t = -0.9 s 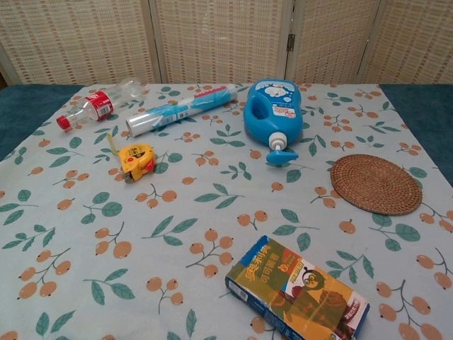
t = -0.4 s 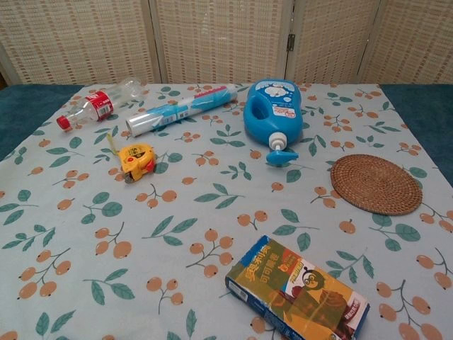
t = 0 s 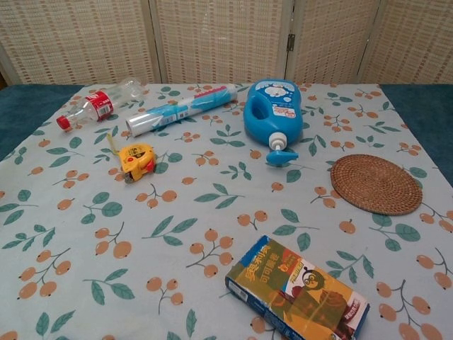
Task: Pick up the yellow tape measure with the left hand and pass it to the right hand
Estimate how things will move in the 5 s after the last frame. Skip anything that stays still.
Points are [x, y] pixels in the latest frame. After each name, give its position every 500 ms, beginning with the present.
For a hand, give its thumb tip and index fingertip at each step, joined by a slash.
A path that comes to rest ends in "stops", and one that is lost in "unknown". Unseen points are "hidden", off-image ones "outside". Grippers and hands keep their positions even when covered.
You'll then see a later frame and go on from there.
yellow tape measure: [137, 161] [137, 161] [137, 161] [137, 161] [139, 165] [139, 165] [139, 165] [139, 165] [144, 158] [164, 125] [187, 100]
left robot hand: outside [50, 124]/[84, 95] [126, 114]/[161, 125] [134, 128]/[161, 138] [110, 135]/[137, 144] [108, 157]/[135, 127] [121, 171]/[146, 138] [128, 177]/[149, 146] [135, 170]/[151, 140] [157, 140]/[165, 106] [181, 116]/[183, 81]
right robot hand: outside outside outside outside outside outside outside outside outside [428, 43]/[420, 2] [321, 62]/[303, 13]

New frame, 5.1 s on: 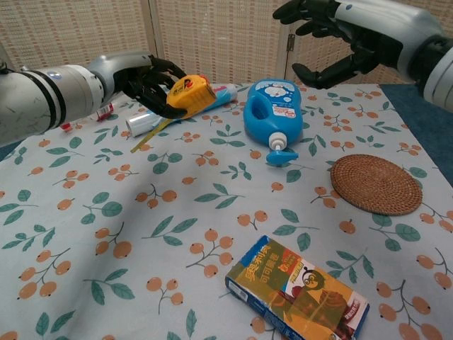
yellow tape measure: [191, 96] [206, 96] [208, 95] [208, 96] [207, 98] [206, 100] [205, 99] [205, 99] [196, 103] [168, 116] [140, 125]
left robot hand: [185, 112]/[186, 77] [201, 112]/[200, 79] [203, 112]/[201, 78] [205, 112]/[203, 78] [205, 113]/[202, 81] [202, 115]/[199, 83] [200, 115]/[197, 83] [200, 115]/[197, 83] [192, 118]/[189, 87] [164, 132]/[164, 99] [136, 140]/[138, 108]
right robot hand: [294, 67]/[274, 16] [254, 84]/[240, 30] [235, 93]/[222, 44] [226, 94]/[214, 45] [227, 92]/[217, 45] [226, 86]/[221, 39] [231, 83]/[223, 62] [231, 81]/[228, 75] [242, 75]/[238, 68] [282, 46]/[278, 40] [352, 4]/[347, 0]

